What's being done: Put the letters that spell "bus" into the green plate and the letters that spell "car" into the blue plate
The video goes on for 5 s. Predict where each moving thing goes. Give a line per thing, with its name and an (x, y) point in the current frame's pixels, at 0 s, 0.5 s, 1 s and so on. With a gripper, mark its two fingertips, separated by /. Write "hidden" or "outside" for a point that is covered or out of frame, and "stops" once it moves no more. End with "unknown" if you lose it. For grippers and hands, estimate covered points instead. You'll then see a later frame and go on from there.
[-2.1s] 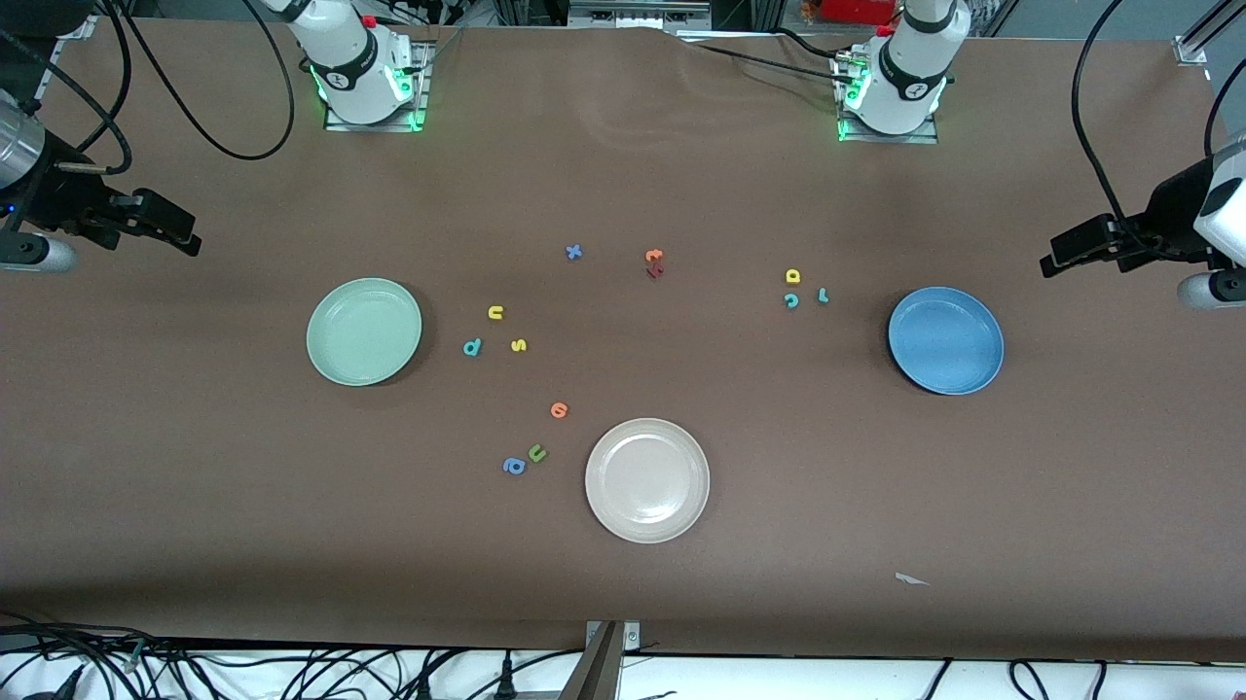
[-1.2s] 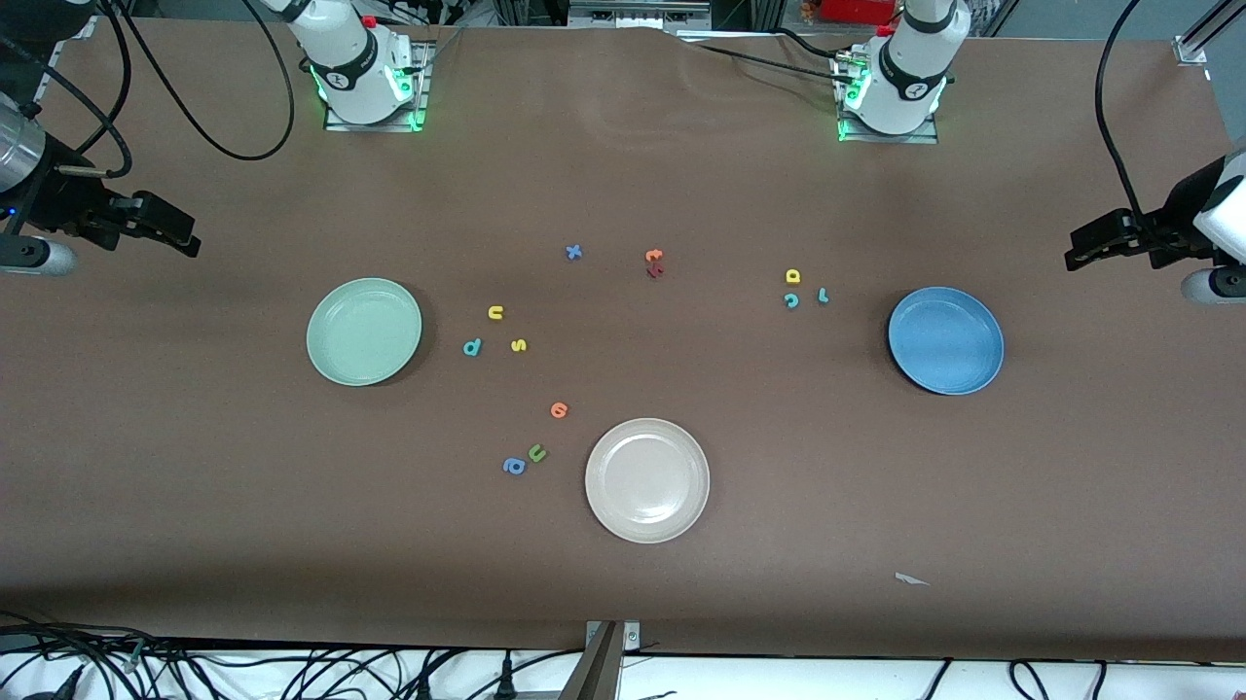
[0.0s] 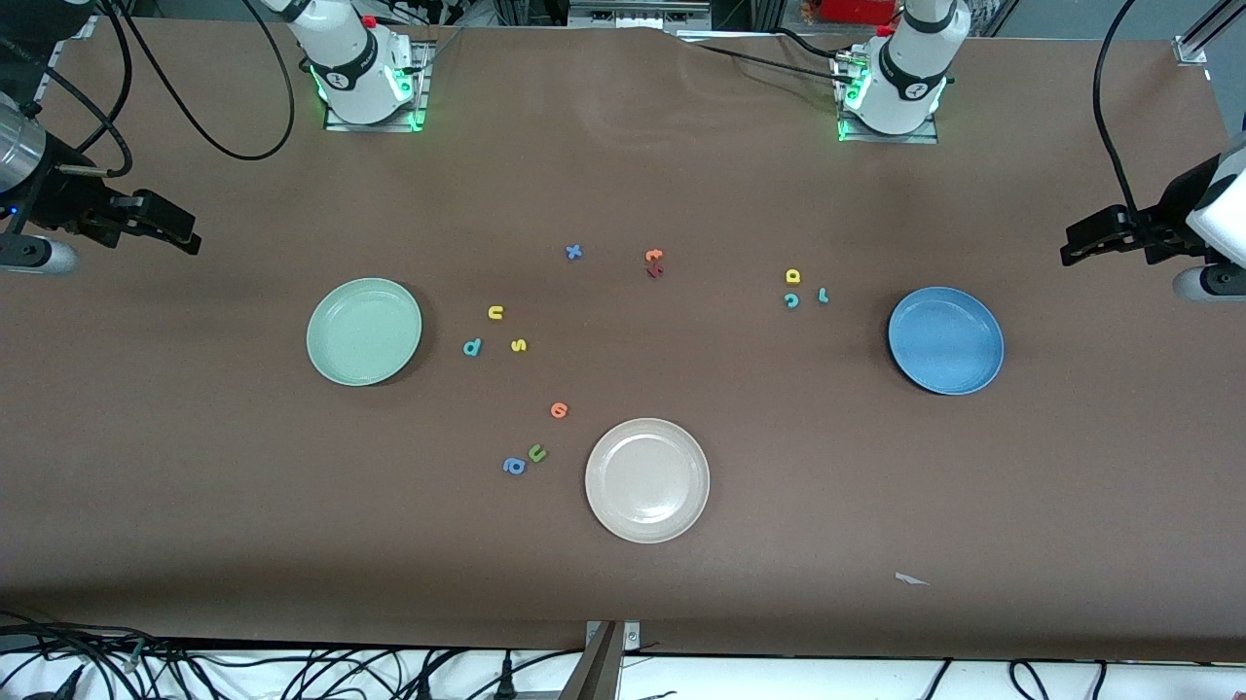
robot's left gripper: (1065, 257)/(1142, 256) (1064, 256)/(1141, 255) (1061, 256)/(1138, 255) (1057, 256)/(1132, 256) (1053, 257)/(1128, 257) (1046, 259)/(1120, 260) (1035, 261)/(1106, 262) (981, 275)/(1046, 273) (874, 296)/(929, 286) (805, 291)/(851, 279) (781, 299)/(817, 289)
robot's right gripper: (120, 241)/(194, 247) (121, 240)/(195, 246) (118, 239)/(192, 246) (119, 238)/(193, 245) (119, 238)/(193, 245) (119, 238)/(193, 245) (121, 239)/(194, 246) (219, 281)/(287, 282) (377, 334)/(434, 341) (425, 343)/(471, 361) (455, 342)/(481, 353)

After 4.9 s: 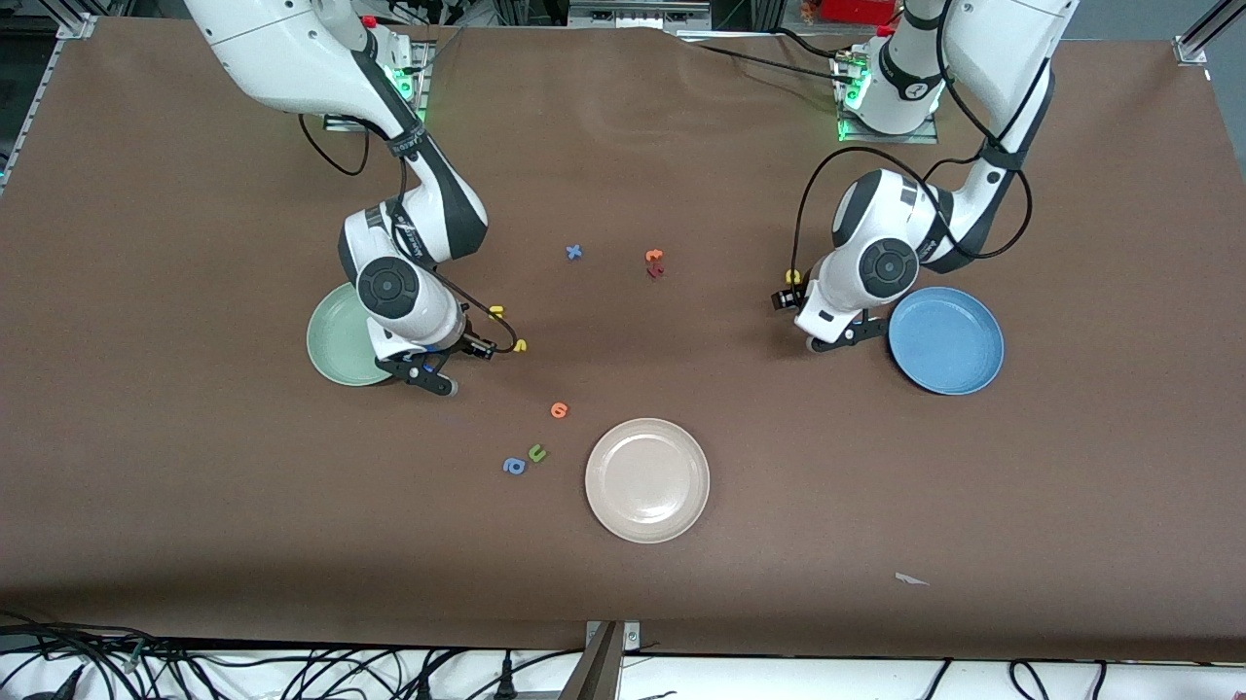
robot's left gripper: (782, 300)/(819, 289) (778, 290)/(812, 281) (774, 283)/(808, 275) (776, 281)/(806, 273) (780, 280)/(801, 274) (780, 279)/(801, 274) (782, 278)/(797, 274) (801, 276)/(815, 272) (904, 281)/(921, 279) (929, 301)/(945, 299) (918, 308)/(956, 302)
robot's right gripper: (454, 341)/(481, 353) (457, 341)/(482, 351) (466, 344)/(479, 350) (457, 340)/(470, 345) (389, 335)/(404, 338) (363, 334)/(394, 341) (410, 321)/(462, 327) (471, 314)/(500, 318) (475, 312)/(503, 316) (481, 312)/(505, 316) (487, 313)/(501, 315)

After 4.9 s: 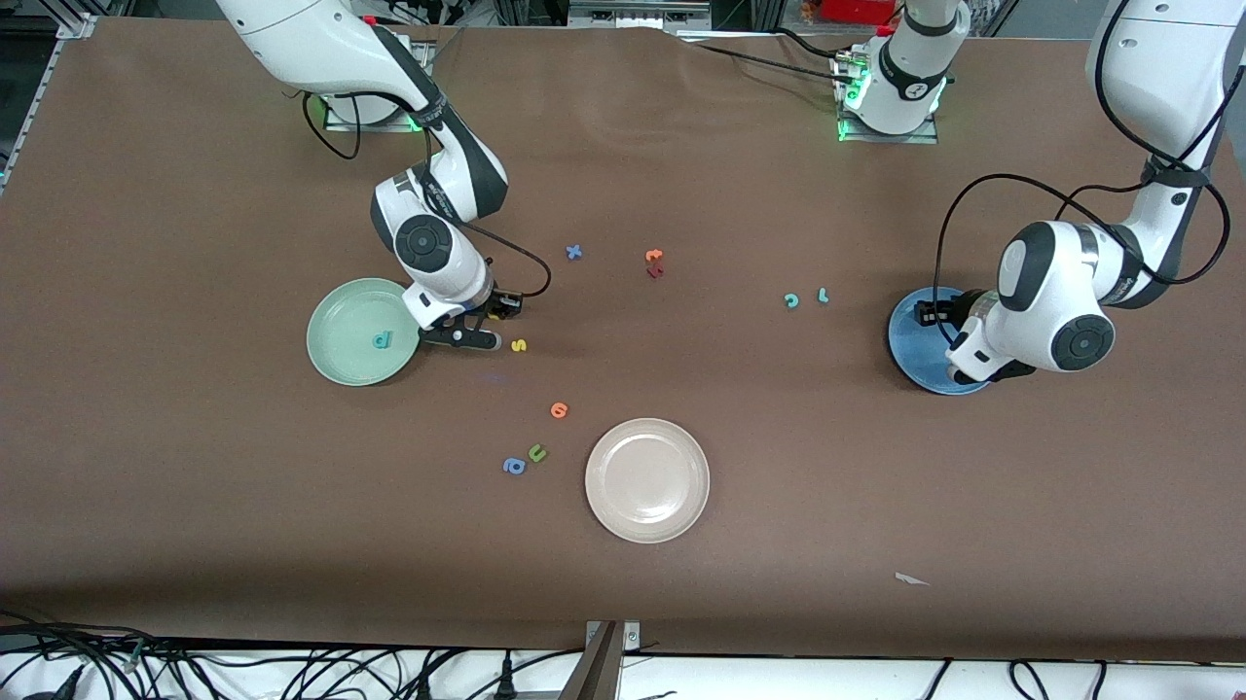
yellow letter u: (495, 311) hidden hidden hidden (374, 315) (374, 315) (374, 315) hidden hidden hidden (374, 315)
robot's left gripper: (920, 305)/(950, 301) (904, 312)/(956, 304) (833, 305)/(876, 296) (827, 295)/(854, 289) (815, 299)/(844, 291) (815, 301)/(839, 293) (811, 307)/(835, 299) (810, 304)/(833, 296) (809, 303)/(829, 296) stops
robot's right gripper: (487, 313)/(501, 315) (444, 312)/(459, 312) (363, 321)/(378, 319) (359, 324)/(400, 319) (435, 327)/(482, 323) (486, 341)/(513, 339) (503, 349)/(529, 347) (509, 349)/(532, 346) (511, 346)/(525, 345) (428, 337)/(443, 334) (357, 335)/(372, 330)

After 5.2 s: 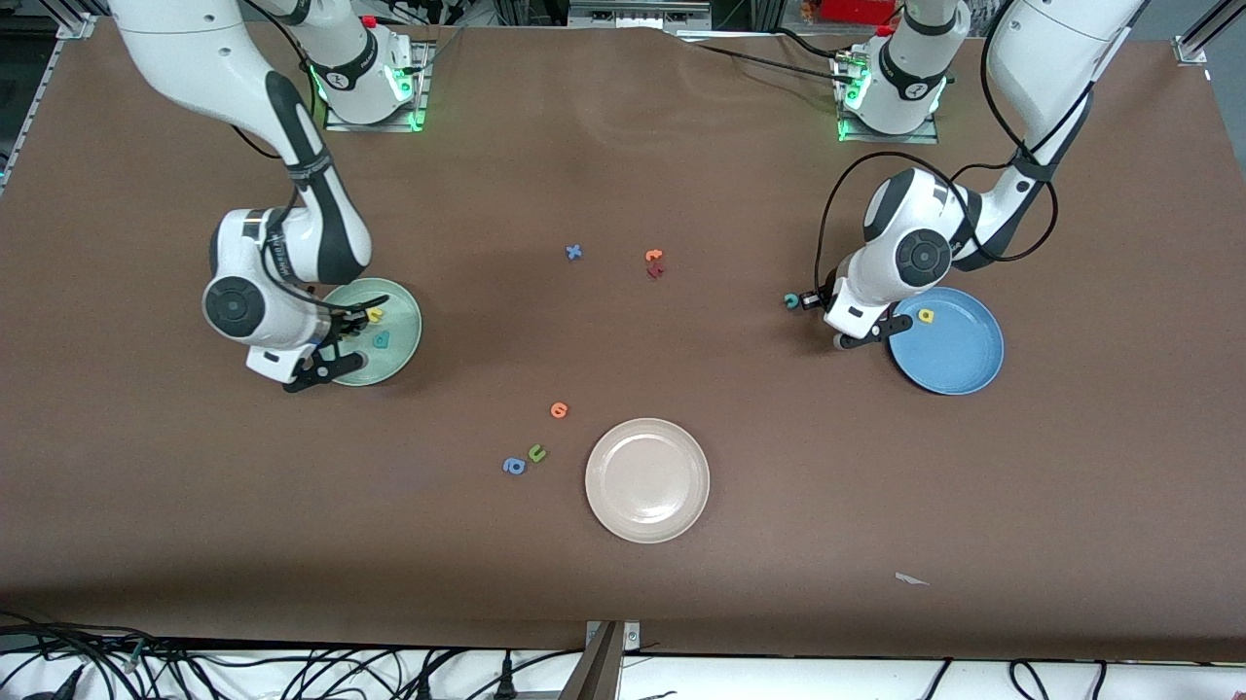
robot's left gripper: (812, 300)/(820, 298) (844, 304)/(852, 302) (941, 319)/(950, 318) (971, 327)/(980, 325) (952, 331)/(984, 327) (870, 322)/(921, 310) (798, 314)/(842, 296) (768, 305)/(806, 285) (772, 306)/(810, 288) (774, 308)/(811, 290) (777, 308)/(803, 295)
robot's right gripper: (338, 336)/(352, 331) (321, 339)/(358, 324) (319, 325)/(375, 310) (300, 309)/(363, 296) (300, 293)/(362, 280) (217, 282)/(281, 276) (115, 201)/(190, 197) (116, 245)/(190, 241) stops

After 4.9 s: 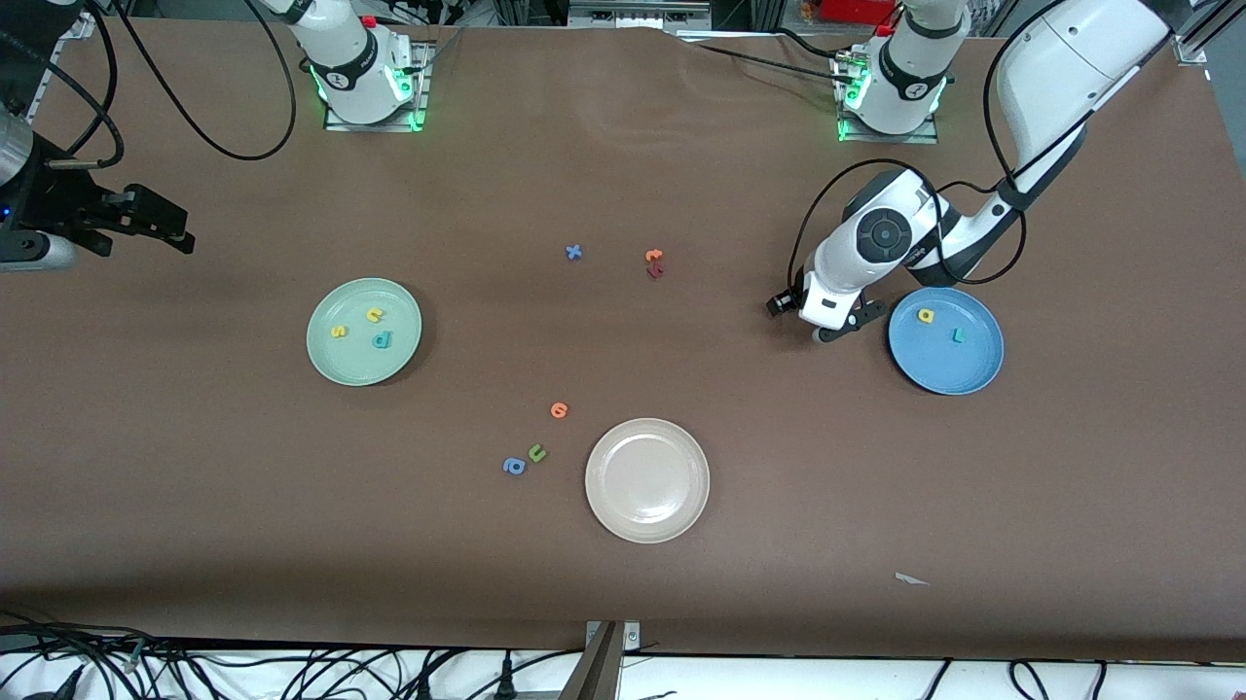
robot's left gripper: (776, 308)/(804, 294) (783, 306)/(796, 300) (789, 308)/(799, 303) (855, 316)/(866, 311) (929, 324)/(941, 320) (907, 330)/(919, 327) (904, 337)/(942, 325) (979, 305)/(1041, 288) (1048, 284)/(1120, 268) (1052, 299)/(1127, 282) (1023, 314)/(1094, 294)

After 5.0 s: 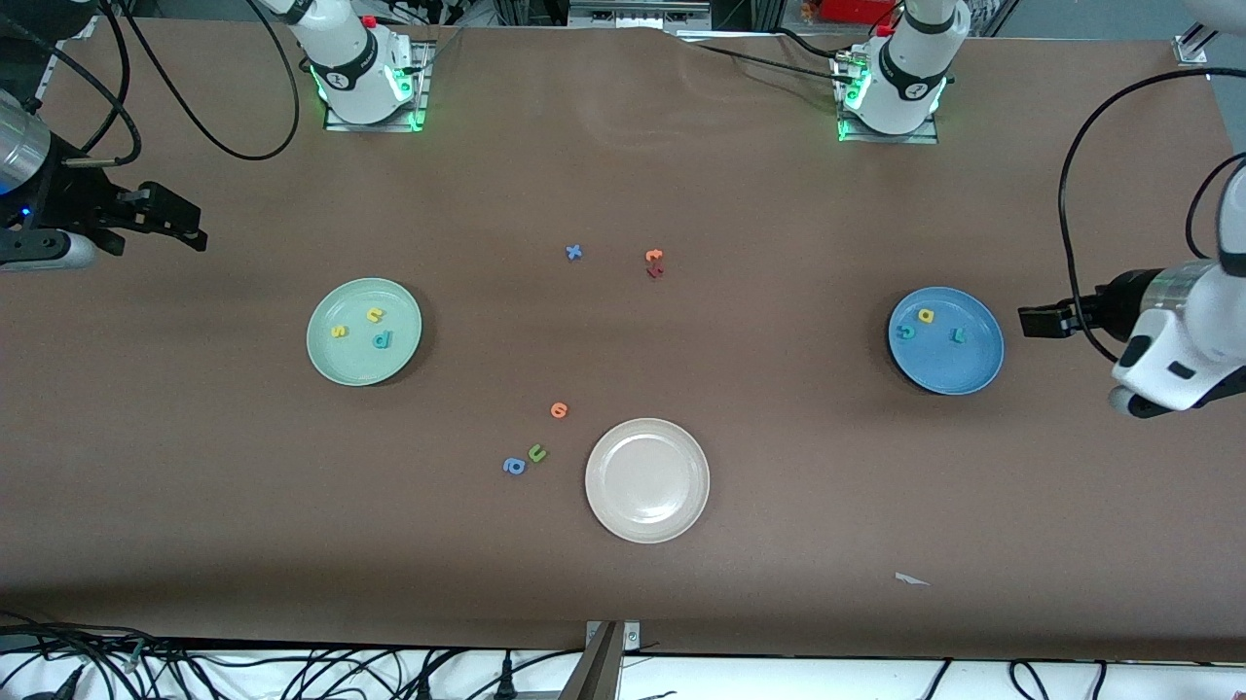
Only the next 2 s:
robot's left gripper: (1023, 314)/(1094, 293) (1046, 309)/(1109, 288) (1019, 285)/(1081, 269) stops

